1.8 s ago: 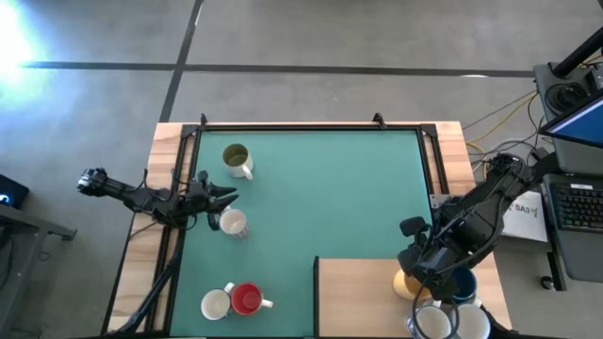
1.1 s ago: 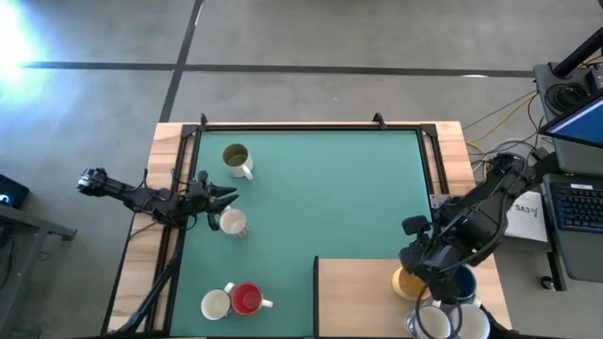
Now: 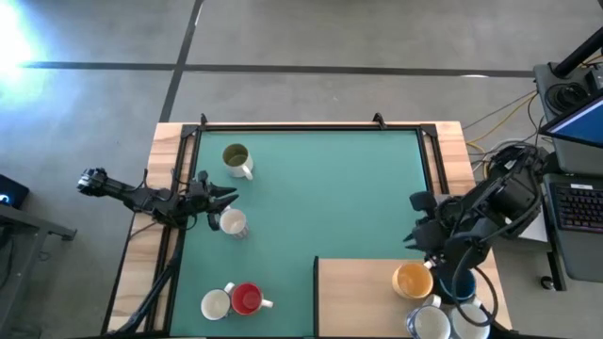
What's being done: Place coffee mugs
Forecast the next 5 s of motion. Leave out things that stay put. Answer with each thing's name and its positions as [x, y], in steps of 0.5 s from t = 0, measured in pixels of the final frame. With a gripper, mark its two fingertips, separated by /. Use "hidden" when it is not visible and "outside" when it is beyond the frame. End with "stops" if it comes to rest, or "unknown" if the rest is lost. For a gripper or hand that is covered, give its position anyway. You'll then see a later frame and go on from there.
robot's left gripper: [237, 190]/[238, 194] [237, 190]/[238, 194] [237, 190]/[238, 194] [229, 175]/[230, 180] [218, 165]/[219, 169] [213, 160]/[214, 164] [213, 161]/[213, 164] [213, 159]/[213, 162] [212, 159]/[213, 162] [228, 170]/[229, 173] [236, 176]/[237, 179]
robot's right gripper: [406, 248]/[405, 244] [400, 240]/[398, 237] [401, 197]/[401, 194] [397, 190]/[398, 188] [400, 181]/[401, 179] [408, 187]/[408, 184] [417, 191]/[416, 188] [410, 208]/[409, 205] [409, 205]/[408, 202] [402, 183]/[402, 182] [401, 183]/[401, 182]

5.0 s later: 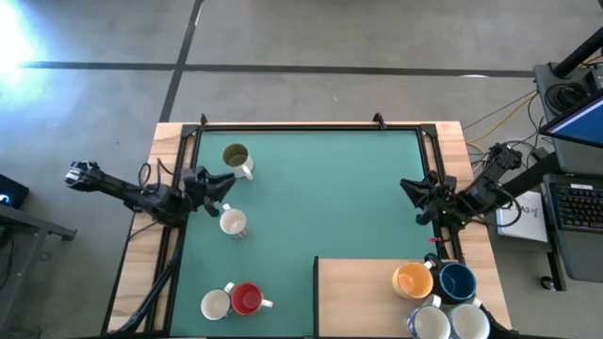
white mug with green interior: [237, 160] [237, 160] hidden hidden [238, 162] [240, 161] [250, 154] [269, 171] [292, 195] [314, 218] [325, 241]
robot's left gripper: [236, 176]/[237, 179] [223, 169]/[226, 173] [240, 174]/[243, 178] [248, 158]/[252, 163] [243, 157]/[250, 163] [250, 165]/[250, 165] [259, 155]/[259, 155] [276, 170]/[277, 170] [299, 200]/[299, 200] [318, 229]/[318, 230] [325, 255]/[325, 256]

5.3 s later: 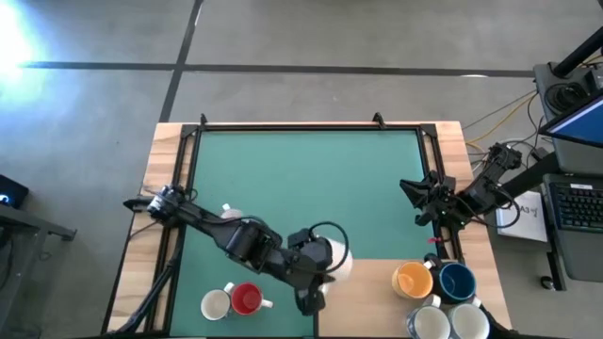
white mug with green interior: [332, 262] [336, 291] [336, 294] [339, 291] [341, 285] [341, 282] [339, 280] [337, 279] [341, 281] [351, 288] [359, 294]
robot's left gripper: [334, 276]/[334, 277] [336, 308]/[336, 308] [332, 310]/[332, 311] [339, 305]/[339, 307] [350, 299]/[350, 302] [357, 299]/[357, 309] [328, 290]/[323, 298] [330, 289]/[324, 297] [332, 290]/[330, 293] [343, 300]/[343, 300] [355, 308]/[355, 309]

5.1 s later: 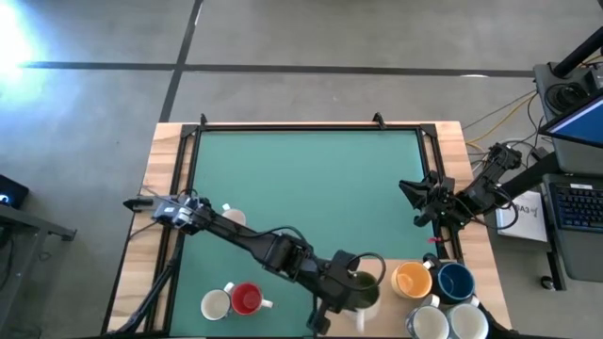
robot's left gripper: [356, 310]/[356, 310] [355, 316]/[355, 318] [359, 322]/[356, 328] [348, 316]/[342, 323] [352, 313]/[345, 319] [352, 302]/[346, 307] [352, 295]/[346, 301] [353, 299]/[348, 302] [353, 308]/[348, 312] [356, 322]/[351, 325] [351, 289]/[346, 293]

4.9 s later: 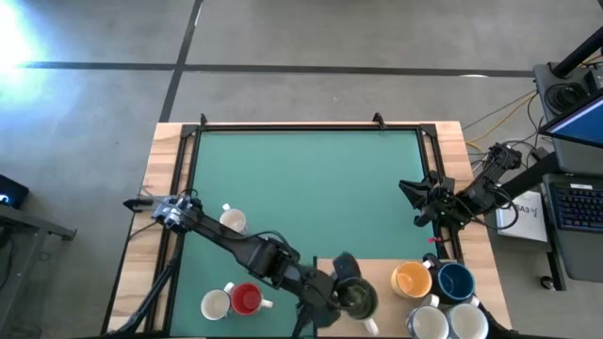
white mug with green interior: [357, 300] [357, 301] [358, 302] [360, 306] [361, 307] [366, 309] [368, 310] [377, 314] [382, 315] stops
robot's left gripper: [356, 299]/[352, 303] [336, 272]/[332, 277] [343, 285]/[340, 291] [349, 293]/[345, 299] [346, 292]/[343, 298] [356, 300]/[353, 306] [349, 300]/[346, 306] [361, 310]/[358, 316] [365, 314]/[363, 320] [366, 303]/[364, 309] [370, 297]/[368, 304]

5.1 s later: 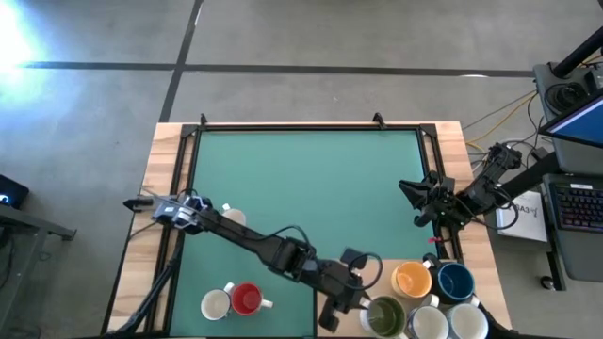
red mug with white handle: [247, 299] hidden hidden hidden [247, 299] [248, 297] [249, 293] [251, 288] [255, 285] [264, 285] [277, 285]
robot's left gripper: [370, 301]/[368, 307] [361, 304]/[358, 310] [312, 285]/[310, 291] [268, 288]/[268, 296] [249, 300]/[248, 311] [253, 304]/[252, 321] [253, 298]/[253, 308] [255, 303]/[255, 305] [258, 297]/[257, 298] [259, 295]/[258, 296] [270, 292]/[269, 292]

